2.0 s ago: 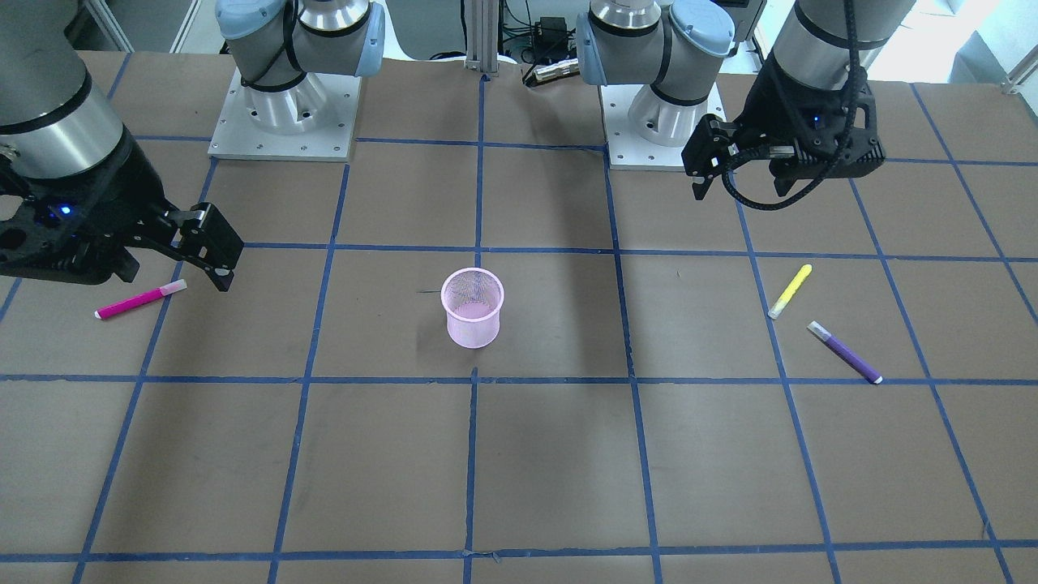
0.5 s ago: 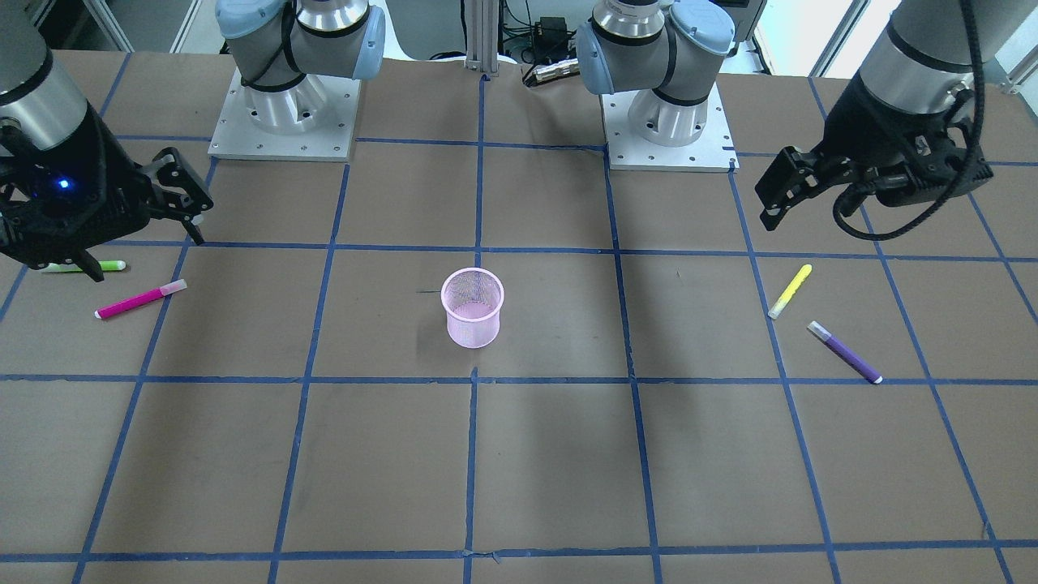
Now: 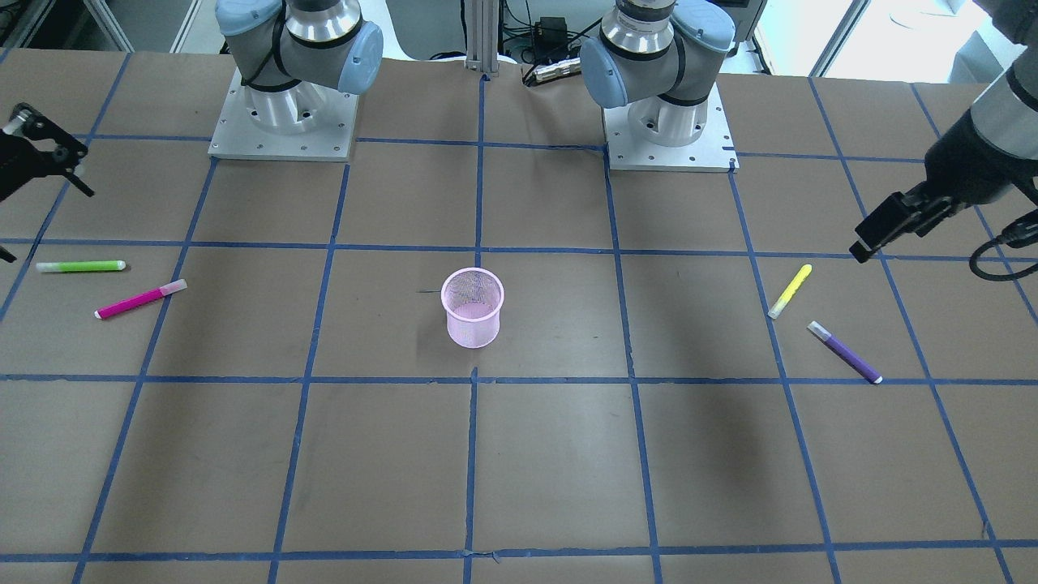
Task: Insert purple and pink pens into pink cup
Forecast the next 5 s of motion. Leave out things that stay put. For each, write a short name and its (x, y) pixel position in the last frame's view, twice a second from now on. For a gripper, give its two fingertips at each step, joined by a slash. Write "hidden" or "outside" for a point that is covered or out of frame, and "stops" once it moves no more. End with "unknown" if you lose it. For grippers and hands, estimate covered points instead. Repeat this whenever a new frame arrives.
pink pen: (140, 300) (140, 300) (140, 300) (140, 300) (140, 300) (140, 300) (140, 303) (140, 307) (163, 307) (201, 305) (238, 303)
purple pen: (845, 352) (845, 352) (845, 352) (845, 352) (845, 352) (845, 352) (846, 351) (848, 351) (853, 348) (861, 345) (869, 341)
robot's left gripper: (909, 235)/(854, 258) (936, 281)/(893, 309) (937, 306)/(899, 336) (923, 335)/(890, 365) (901, 348)/(870, 378) (886, 360)/(860, 385) (877, 365)/(857, 384) (870, 373)/(864, 379) (888, 372)/(882, 377) (937, 367)/(929, 373) (911, 369)/(902, 375)
robot's right gripper: (85, 194)/(12, 252) outside (12, 227)/outside (59, 256)/(51, 300) (88, 277)/(86, 317) (107, 292)/(107, 329) (114, 296)/(115, 328) (113, 309)/(113, 317) (87, 309)/(86, 318) (93, 305)/(92, 315) (188, 295)/(186, 306)

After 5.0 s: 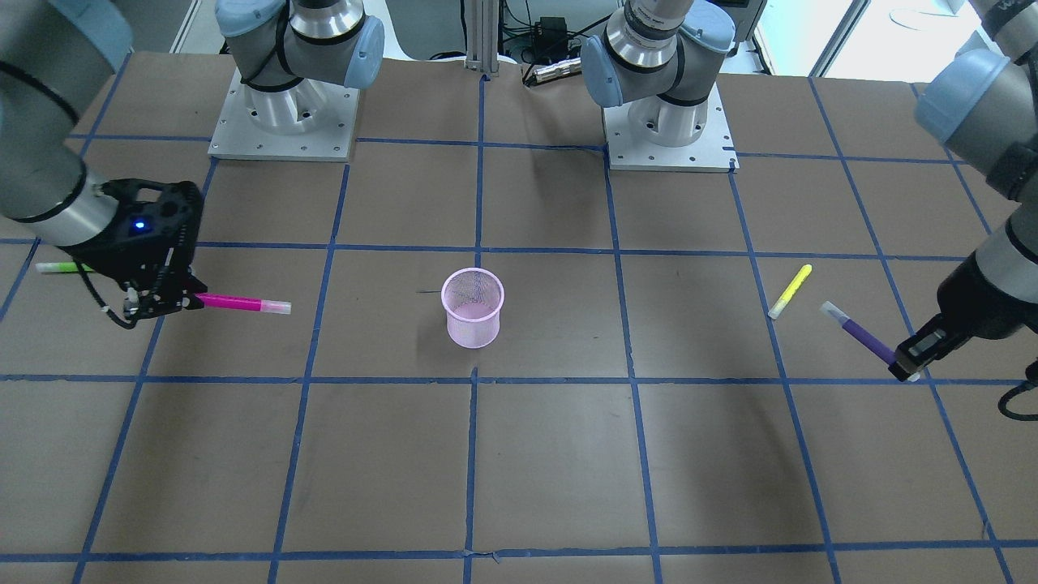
pink pen: (242, 303) (316, 288) (386, 275) (419, 286) (452, 298) (464, 303) stops
purple pen: (869, 341) (844, 342) (819, 344) (801, 348) (783, 351) (738, 350) (677, 347) (621, 340) (570, 327) (519, 315) (490, 309)
robot's left gripper: (906, 369)/(897, 375) (877, 370)/(867, 376) (854, 373)/(844, 379) (834, 377)/(824, 383) (821, 379)/(811, 386) (790, 381)/(780, 387) (727, 377)/(717, 383) (634, 359)/(624, 365) (562, 341)/(552, 348) (531, 329)/(521, 336) (515, 317)/(505, 323)
robot's right gripper: (198, 293)/(196, 305) (289, 267)/(286, 278) (357, 256)/(355, 266) (400, 257)/(400, 267) (418, 270)/(418, 280) (417, 255)/(417, 297) (352, 244)/(335, 304) (254, 215)/(198, 272) (248, 209)/(162, 236) (247, 227)/(162, 221) (284, 226)/(199, 223)

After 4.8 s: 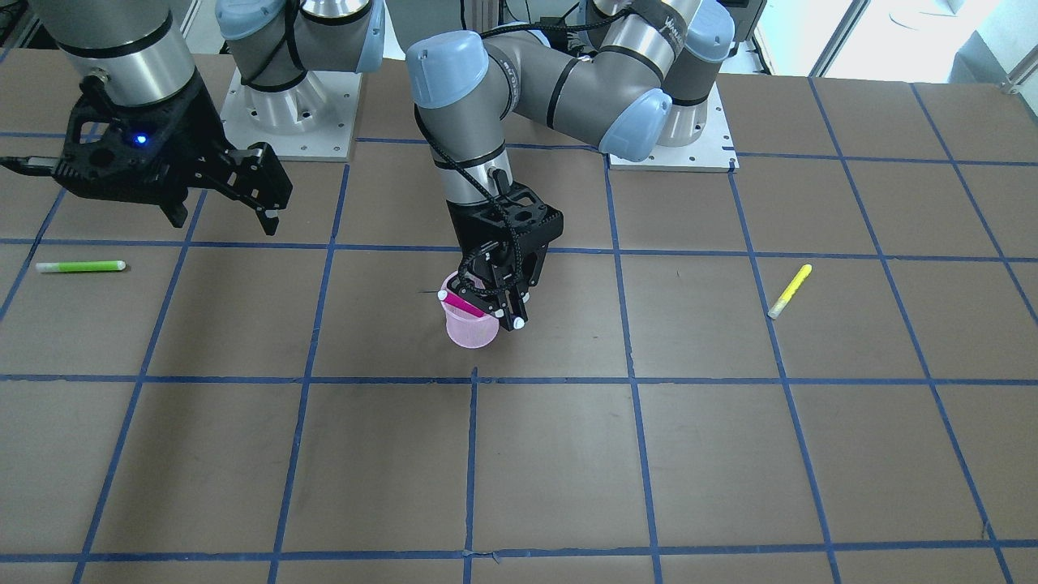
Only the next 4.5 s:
robot's left gripper: (519, 321)/(509, 327) (514, 315)/(504, 321) (514, 319)/(504, 325) (512, 307)/(483, 325) (532, 292)/(474, 322) (600, 313)/(537, 335) (716, 293)/(648, 308) (764, 263)/(692, 266) (761, 234)/(687, 228) (762, 224)/(688, 217)

